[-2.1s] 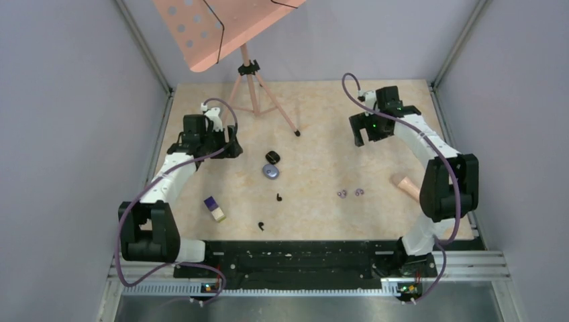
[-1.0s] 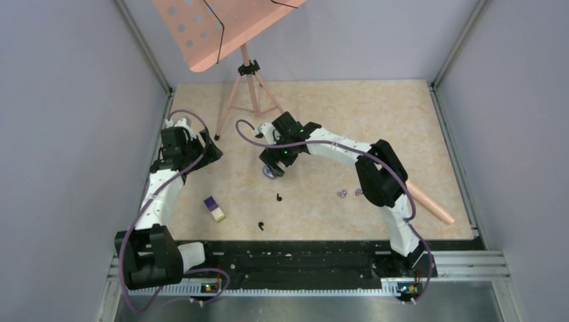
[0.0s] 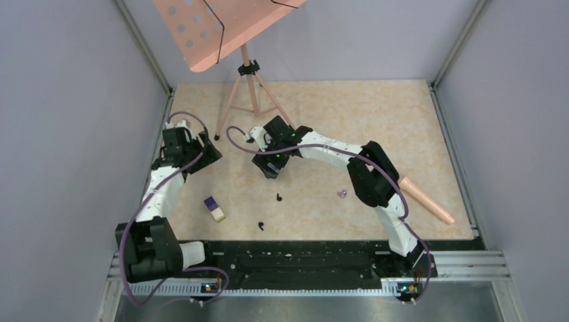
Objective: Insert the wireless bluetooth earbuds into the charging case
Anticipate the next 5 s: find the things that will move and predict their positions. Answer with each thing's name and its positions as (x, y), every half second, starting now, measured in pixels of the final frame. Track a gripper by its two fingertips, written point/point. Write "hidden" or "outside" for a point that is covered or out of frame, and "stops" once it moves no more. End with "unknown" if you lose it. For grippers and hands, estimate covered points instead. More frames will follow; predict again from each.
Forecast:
lavender charging case: (270, 171) (270, 171) (270, 171) hidden hidden (283, 110) (283, 111) (285, 110) (286, 111) (289, 116) (288, 123)
robot's left gripper: (205, 164)/(221, 155) (206, 164)/(221, 155) (206, 164)/(221, 155) (212, 161)/(226, 154) (255, 131)/(266, 138) (277, 114)/(284, 124) (281, 114)/(286, 120) (284, 114)/(287, 117) (287, 112)/(290, 116) (289, 115)/(290, 120) (289, 123)/(289, 130)
robot's right gripper: (267, 177)/(276, 161) (269, 177)/(274, 161) (270, 179)/(275, 164) (272, 174)/(274, 165) (282, 126)/(286, 113) (283, 116)/(287, 103) (283, 118)/(287, 105) (285, 117)/(289, 105) (285, 117)/(289, 105) (307, 122)/(316, 96) (296, 132)/(298, 119)

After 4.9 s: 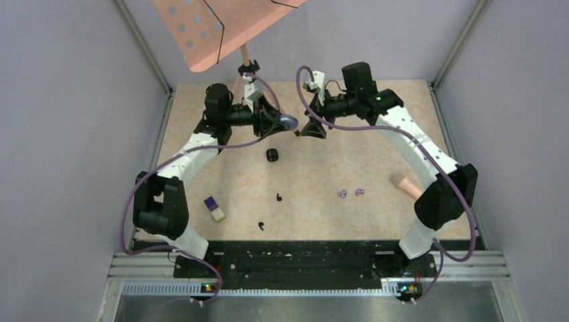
robot's right gripper: (301, 133)/(305, 115) (291, 131)/(292, 120) (291, 132)/(292, 123) (292, 130)/(292, 125) (291, 129)/(292, 124) (291, 128)/(292, 123) (291, 128)/(292, 123) (291, 130)/(293, 122) (290, 130)/(294, 120) (293, 124)/(297, 117) (296, 118)/(301, 111)

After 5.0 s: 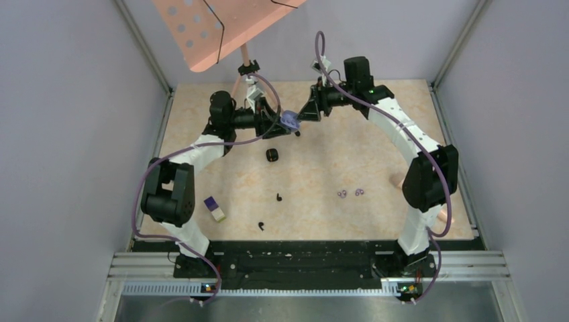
lavender charging case: (289, 121) (287, 122) (286, 123) (283, 125) (281, 126) stops
robot's left gripper: (291, 126)/(291, 131) (290, 130)/(291, 134) (284, 129)/(285, 132) (280, 131)/(282, 135) stops
robot's right gripper: (296, 118)/(302, 111) (310, 117)/(316, 110) (347, 171)/(352, 168) (353, 184)/(356, 181) (356, 185)/(358, 182) (358, 192)/(360, 189) (360, 190)/(361, 187) (358, 197)/(362, 193) (362, 197)/(366, 193) (363, 197)/(365, 195) (361, 201)/(363, 199)

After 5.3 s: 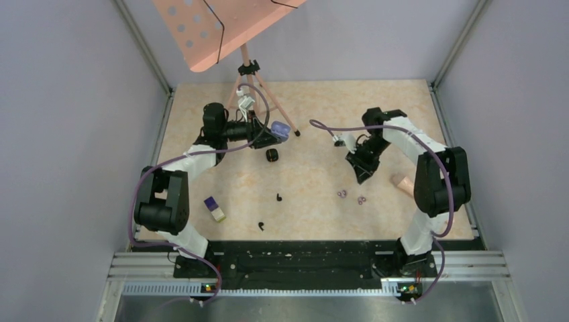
lavender charging case: (280, 131) (276, 130) (272, 128) (269, 127) (269, 127) (276, 131) (289, 125) (292, 123) (291, 121) stops
robot's left gripper: (279, 137)/(281, 140) (269, 133)/(271, 136) (269, 134)/(271, 136) (269, 134)/(271, 136) (269, 134)/(271, 136) (276, 137)/(277, 139) (290, 132)/(291, 134) (293, 129)/(294, 132) (292, 126)/(294, 129) stops
robot's right gripper: (360, 183)/(361, 180) (352, 183)/(351, 180) (358, 199)/(356, 196) (361, 200)/(359, 198) (362, 200)/(362, 199) (351, 161)/(351, 161) (321, 118)/(321, 117) (302, 115)/(302, 114) (298, 113)/(298, 113) stops

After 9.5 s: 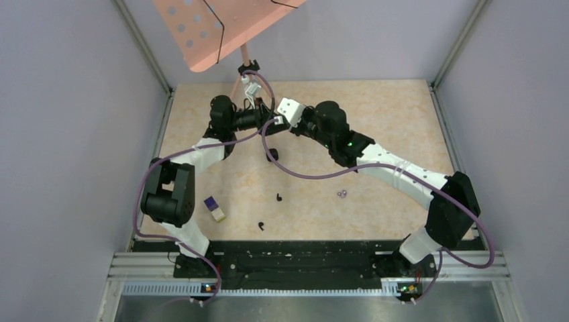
lavender charging case: (282, 118) (283, 119) (288, 120) (285, 123) (281, 126) (277, 129) stops
purple earbud: (342, 193) (342, 193) (342, 193) hidden hidden hidden hidden hidden hidden (331, 179) (331, 179)
robot's left gripper: (290, 123)/(291, 125) (290, 125)/(291, 127) (290, 127)/(291, 130) (283, 130)/(285, 133) (278, 135)/(280, 138) (277, 136)/(280, 138) (277, 136)/(279, 138) (277, 136)/(279, 138) (277, 136)/(279, 138) (275, 137)/(277, 139) (273, 137)/(275, 140)
robot's right gripper: (295, 113)/(295, 112) (293, 118)/(295, 115) (314, 127)/(318, 118) (341, 189)/(341, 185) (343, 201)/(342, 198) (343, 200)/(342, 196) (342, 193)/(340, 189) (337, 182)/(336, 181) (331, 174)/(331, 173) (325, 172)/(324, 168) (327, 178)/(325, 174)

